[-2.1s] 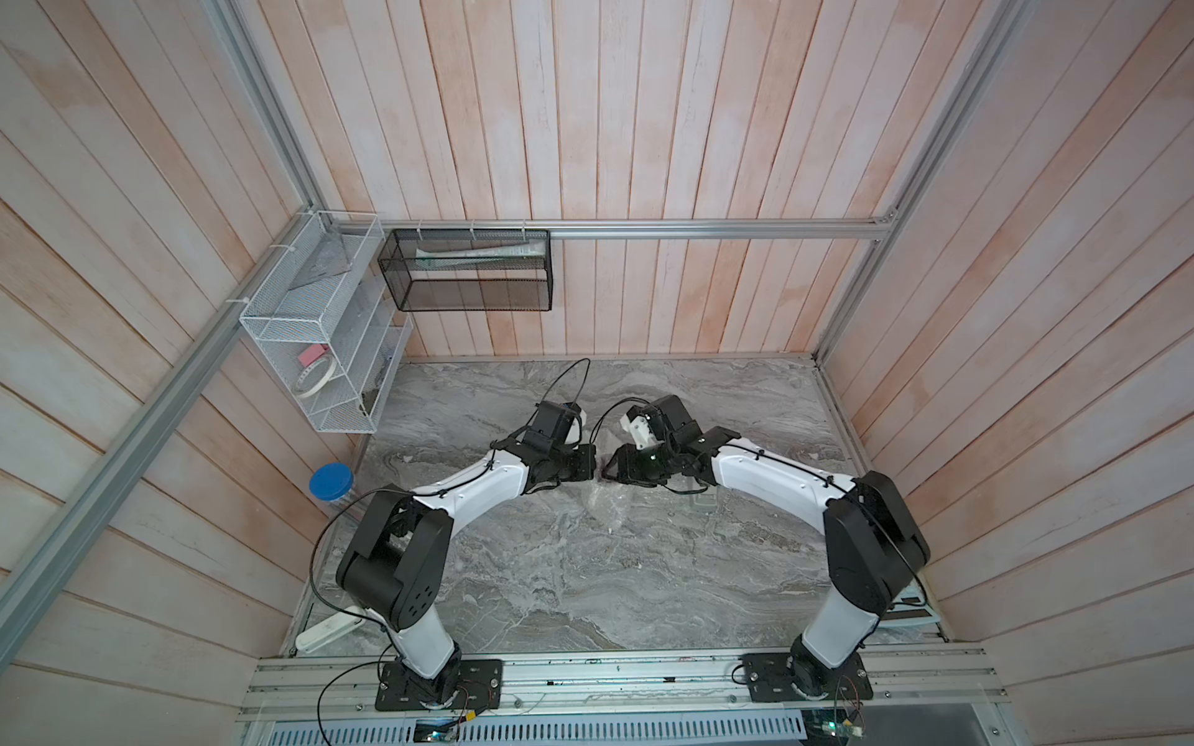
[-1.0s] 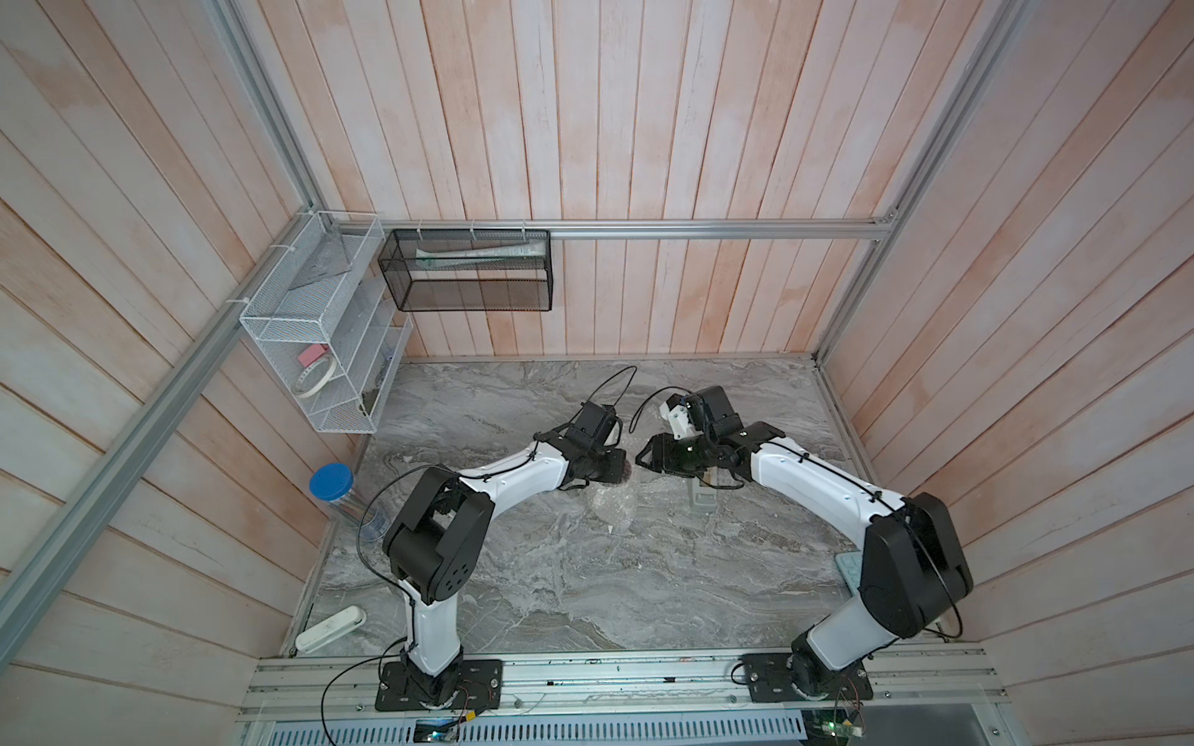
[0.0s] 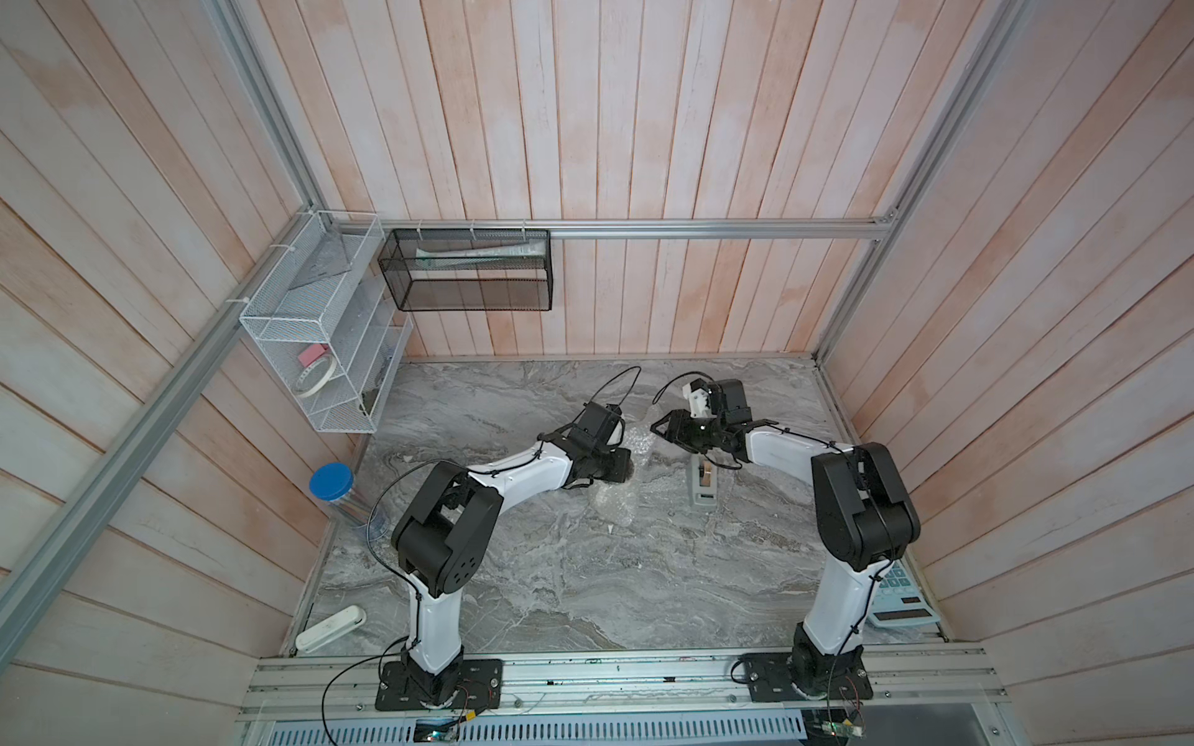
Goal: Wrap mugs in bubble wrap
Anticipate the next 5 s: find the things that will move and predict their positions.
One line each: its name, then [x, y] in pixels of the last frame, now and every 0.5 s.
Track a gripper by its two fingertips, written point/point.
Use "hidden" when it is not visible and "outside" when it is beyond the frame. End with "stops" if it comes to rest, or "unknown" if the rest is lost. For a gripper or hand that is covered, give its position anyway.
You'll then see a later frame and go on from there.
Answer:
robot's left gripper: [622, 467]/[622, 467] [622, 467]/[622, 467] [616, 469]/[616, 469] [612, 458]/[612, 458] [618, 449]/[618, 449] [622, 471]/[622, 471] [624, 474]/[625, 474] [630, 477]/[630, 477] [629, 477]/[630, 477] [619, 460]/[631, 462] [584, 464]/[602, 466]
robot's right gripper: [652, 428]/[665, 435] [649, 422]/[654, 424] [640, 423]/[640, 423] [624, 469]/[624, 469] [616, 475]/[616, 475] [621, 476]/[622, 476] [628, 462]/[639, 461] [628, 464]/[650, 464] [622, 464]/[635, 464] stops

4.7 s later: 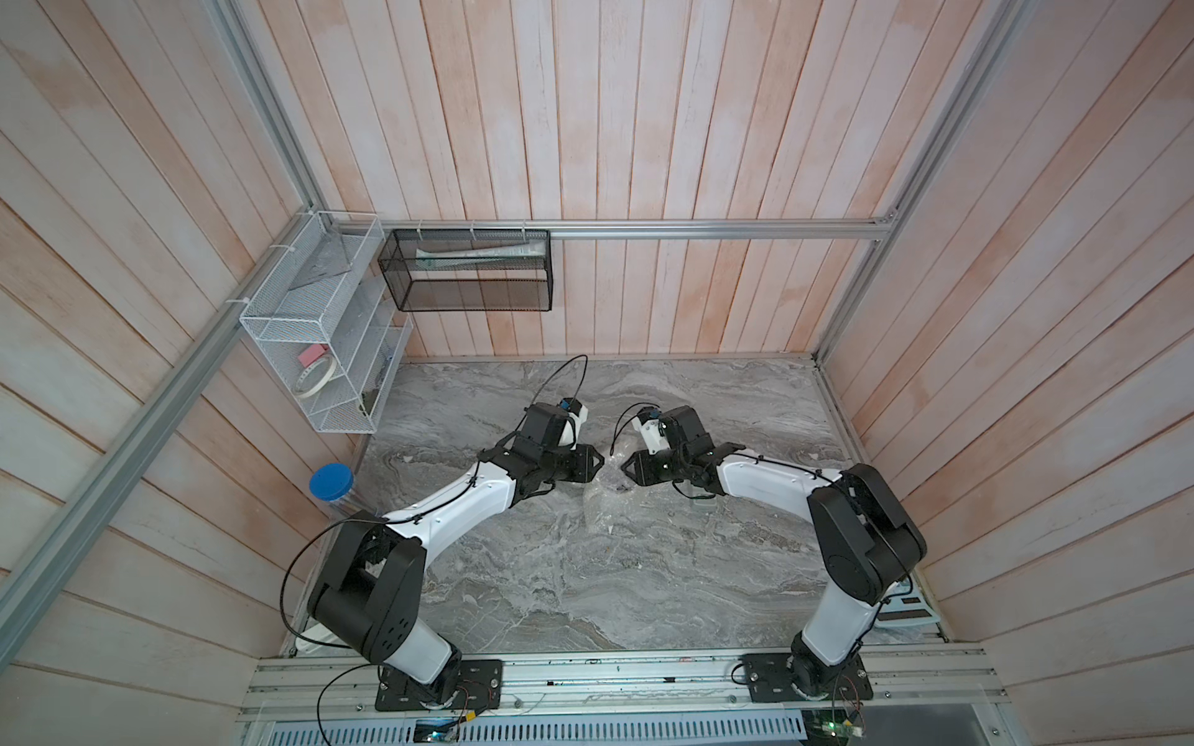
robot's left gripper: [590, 460]/[604, 462] [590, 458]/[608, 461] [589, 463]/[606, 466] [599, 471]/[610, 473] [606, 473]/[614, 475] stops
robot's right gripper: [622, 470]/[631, 469] [615, 469]/[623, 465] [614, 470]/[623, 465] [614, 475]/[629, 466] [638, 461]/[660, 454] [707, 478]/[726, 485] [705, 482]/[717, 487] [702, 483]/[709, 487] stops

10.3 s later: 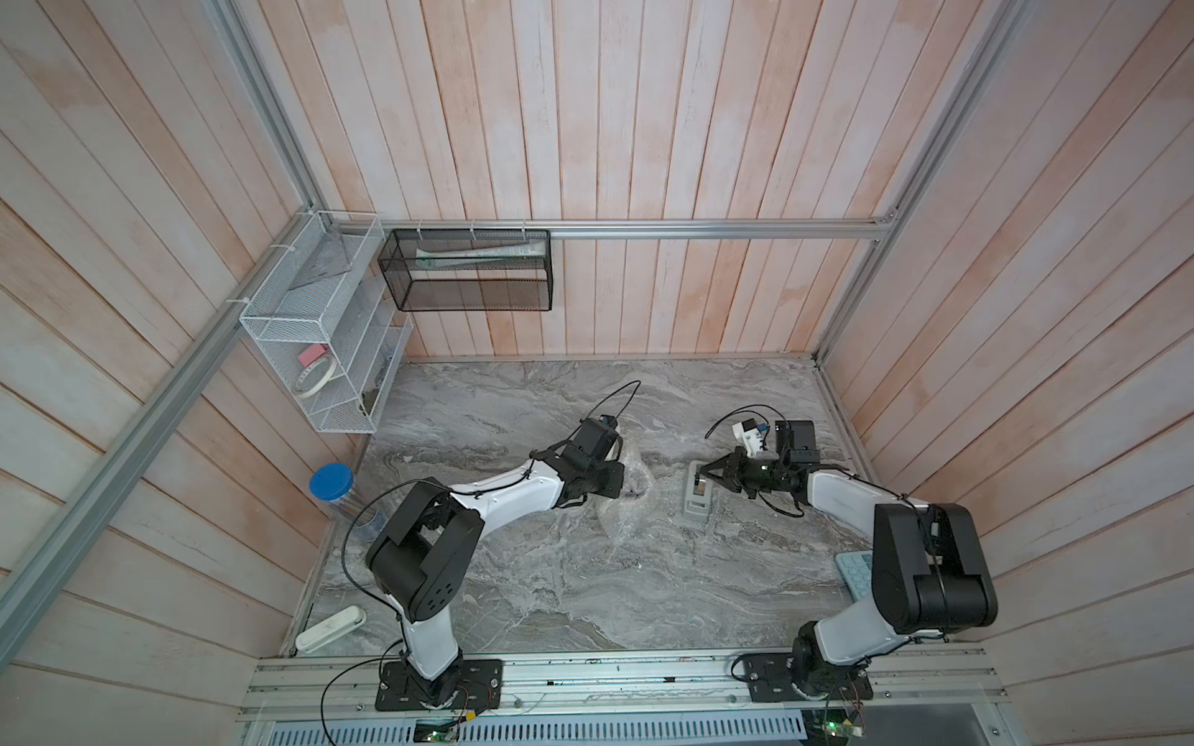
robot's right gripper: [701, 470]/[701, 470] [703, 464]/[703, 464] [697, 499]/[697, 499] [693, 533]/[694, 533] [690, 517]/[690, 517] [663, 470]/[663, 470] [648, 480]/[648, 480] [639, 482]/[640, 482] stops

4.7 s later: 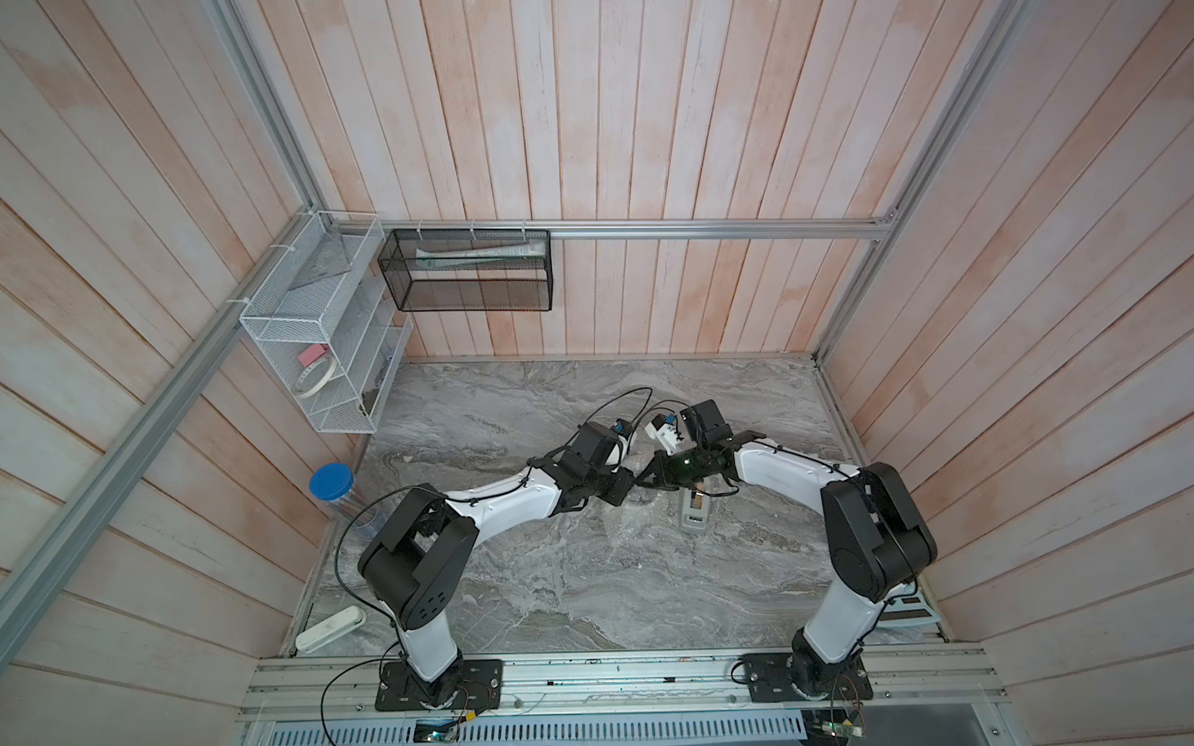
robot's left gripper: [619, 475]/[635, 483] [618, 473]/[634, 481] [619, 474]/[634, 481] [619, 474]/[634, 481] [620, 475]/[635, 482] [621, 475]/[635, 482] [621, 476]/[636, 483] [621, 476]/[636, 483] [621, 475]/[636, 482] [618, 454]/[642, 465] [523, 443]/[567, 447]
robot's right gripper: [636, 483]/[636, 483] [636, 484]/[636, 484] [638, 486]/[640, 486] [640, 485]/[651, 486] [641, 478]/[653, 480] [641, 476]/[649, 477] [640, 484]/[645, 485] [644, 478]/[647, 479] [642, 482]/[644, 483] [647, 472]/[657, 475] [702, 441]/[732, 448]

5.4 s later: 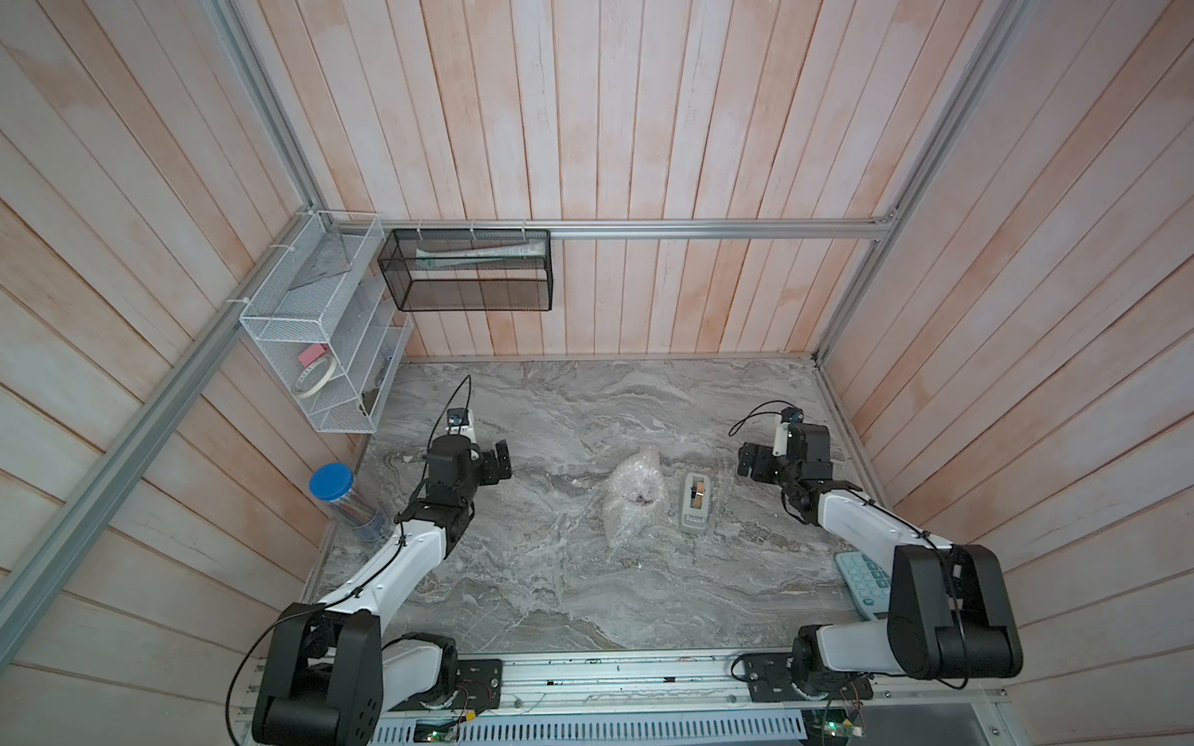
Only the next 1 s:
robot's left gripper: [459, 447]/[504, 443] [436, 446]/[482, 441] [428, 450]/[473, 443]
robot's right gripper: [742, 451]/[783, 459] [751, 451]/[794, 455] [765, 457]/[811, 464]

